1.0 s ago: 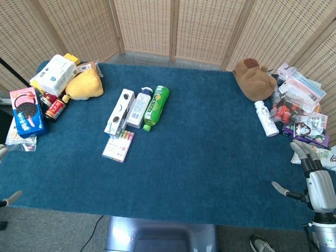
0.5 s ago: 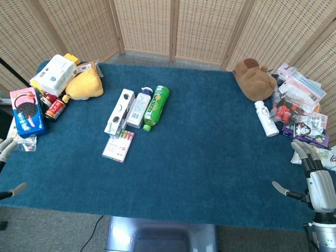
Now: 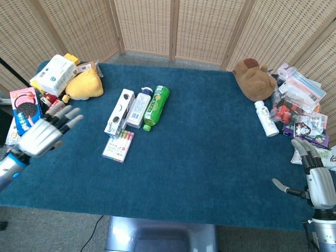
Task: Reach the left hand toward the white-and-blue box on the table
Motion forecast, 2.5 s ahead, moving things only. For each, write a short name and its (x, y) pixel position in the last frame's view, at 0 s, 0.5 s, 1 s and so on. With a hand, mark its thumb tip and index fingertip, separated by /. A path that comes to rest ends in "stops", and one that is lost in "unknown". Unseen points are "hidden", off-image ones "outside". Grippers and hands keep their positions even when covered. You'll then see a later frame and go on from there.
left robot hand: (63, 142)/(83, 117) (106, 129)/(120, 115) (110, 132)/(132, 117) (111, 132)/(130, 130) (110, 128)/(129, 128) (108, 123)/(126, 124)
right robot hand: (273, 180)/(292, 140) (278, 175)/(299, 137) (281, 173)/(305, 135) (283, 174)/(308, 134) (282, 176)/(308, 136) (281, 179)/(308, 138)

